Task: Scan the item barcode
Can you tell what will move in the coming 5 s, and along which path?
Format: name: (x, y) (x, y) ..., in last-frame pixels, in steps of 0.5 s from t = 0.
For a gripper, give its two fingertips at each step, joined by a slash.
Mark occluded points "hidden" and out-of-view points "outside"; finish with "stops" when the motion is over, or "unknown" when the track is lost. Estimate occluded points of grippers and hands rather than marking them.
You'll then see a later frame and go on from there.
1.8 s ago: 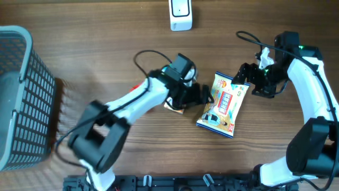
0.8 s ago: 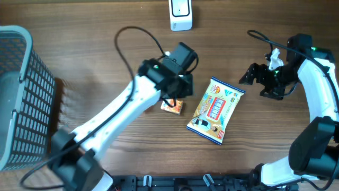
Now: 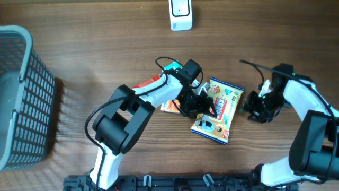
yellow wet wipes pack: (218, 110) (221, 107) (203, 104) (188, 99) (174, 93) (186, 96) (198, 95) (167, 97) (144, 99) (152, 105) (152, 105)
red snack bag: (151, 90) (154, 89) (154, 91) (153, 91) (151, 91) (156, 95) (156, 95) (156, 93) (159, 89) (174, 84) (174, 84)
small orange tissue pack: (172, 106) (172, 106) (170, 106) (186, 114) (203, 123) (214, 126) stops
small teal tissue pack: (173, 71) (173, 71) (173, 70) (175, 70) (176, 71) (175, 69) (175, 69) (172, 66) (170, 63) stops
robot's left gripper: (202, 118)/(216, 117) (210, 116)/(221, 113) (196, 116)/(196, 116) (117, 72)/(117, 72) (166, 98)/(168, 99) (157, 100)/(181, 94) (188, 101)/(189, 101) (172, 86)/(172, 86) (129, 96)/(129, 96) (159, 104)/(181, 105) (65, 90)/(88, 66)
robot's right gripper: (239, 112)/(247, 118) (231, 111)/(231, 112) (243, 101)/(245, 102) (245, 97)/(249, 99) (239, 94)/(251, 100) (231, 88)/(243, 94) (218, 82)/(230, 88) (186, 92)/(194, 95) (222, 75)/(235, 81) (235, 71)/(252, 82) (170, 96)/(186, 95)

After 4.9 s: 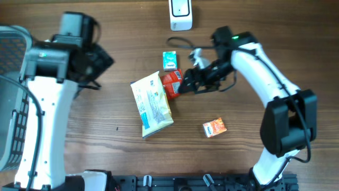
yellow wet wipes pack: (152, 105) (152, 105) (154, 104) (175, 77) (191, 56) (205, 49) (198, 12) (195, 7) (245, 28) (306, 53) (319, 58)
robot's left gripper: (84, 82)/(109, 62) (52, 97)/(73, 70) stops
robot's right gripper: (183, 90)/(198, 91) (155, 108)/(174, 110) (156, 114)/(159, 114) (181, 81)/(182, 81) (199, 60)/(199, 60) (202, 58)/(202, 58) outside (198, 10)/(199, 9) (279, 12)/(280, 12) (308, 67)/(334, 67) (265, 37)/(283, 47)

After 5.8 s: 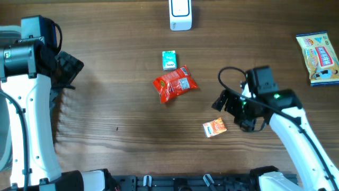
small orange tissue pack: (215, 127) (215, 127) (211, 119) (207, 109) (193, 88) (190, 68) (190, 45) (188, 43) (185, 41) (184, 40) hidden
robot's right gripper: (213, 107)/(234, 122) (214, 127)/(227, 143) (215, 127)/(223, 138) (216, 127)/(217, 128) (193, 92)/(193, 92) (195, 66)/(195, 66) (188, 58)/(188, 58) (180, 69)/(180, 69) (180, 54)/(180, 54) (207, 16)/(208, 16) outside

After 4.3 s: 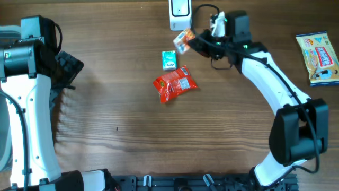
red snack bag: (174, 84) (174, 84) (174, 84) (174, 84) (174, 84) (174, 84) (174, 84) (174, 84) (174, 84) (177, 88) (180, 92)
small orange tissue pack: (184, 40) hidden hidden hidden (327, 39) (331, 72) (334, 93) stops
robot's right gripper: (190, 42)/(191, 42) outside outside outside (319, 25)/(320, 25) (334, 64)/outside (312, 53)/(322, 50) (289, 46)/(317, 40) (192, 57)/(198, 59) (166, 83)/(166, 83) (187, 74)/(187, 74)

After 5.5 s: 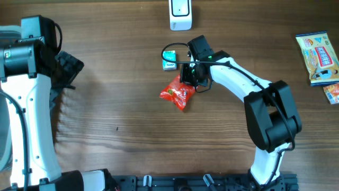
red snack bag: (180, 91) (184, 95) (189, 100) (192, 101) stops
robot's right gripper: (184, 82)/(184, 82) (195, 83)/(195, 83) (196, 114)/(196, 114) (203, 89)/(204, 89) (226, 97)/(226, 97) (195, 107)/(195, 107) (202, 88)/(202, 88) (204, 110)/(204, 110) (197, 75)/(200, 76) (214, 108)/(214, 108) (227, 81)/(251, 93)

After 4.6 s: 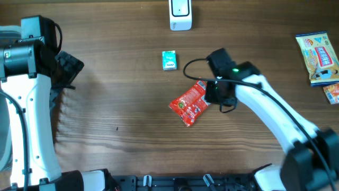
red snack bag: (193, 102) (194, 102) (194, 102) (194, 102) (194, 102) (189, 104) (185, 106) (187, 106) (195, 108) (199, 107) (194, 108)
robot's left gripper: (53, 99)/(73, 72) (53, 98)/(73, 72) (106, 78)/(126, 64) (163, 87)/(186, 82) (184, 98)/(203, 98) (183, 108)/(202, 103) (156, 103)/(177, 97) (174, 109)/(191, 102) (182, 113)/(194, 108) (190, 112)/(194, 110) (185, 111)/(185, 111)
robot's right gripper: (211, 100)/(218, 102) (227, 81)/(251, 92) (226, 78)/(250, 88) (226, 78)/(250, 88) (226, 80)/(250, 91) (226, 82)/(250, 91) (232, 83)/(240, 86) (218, 84)/(223, 87) (207, 97)/(207, 97) (206, 102)/(206, 102) (197, 102)/(215, 108)

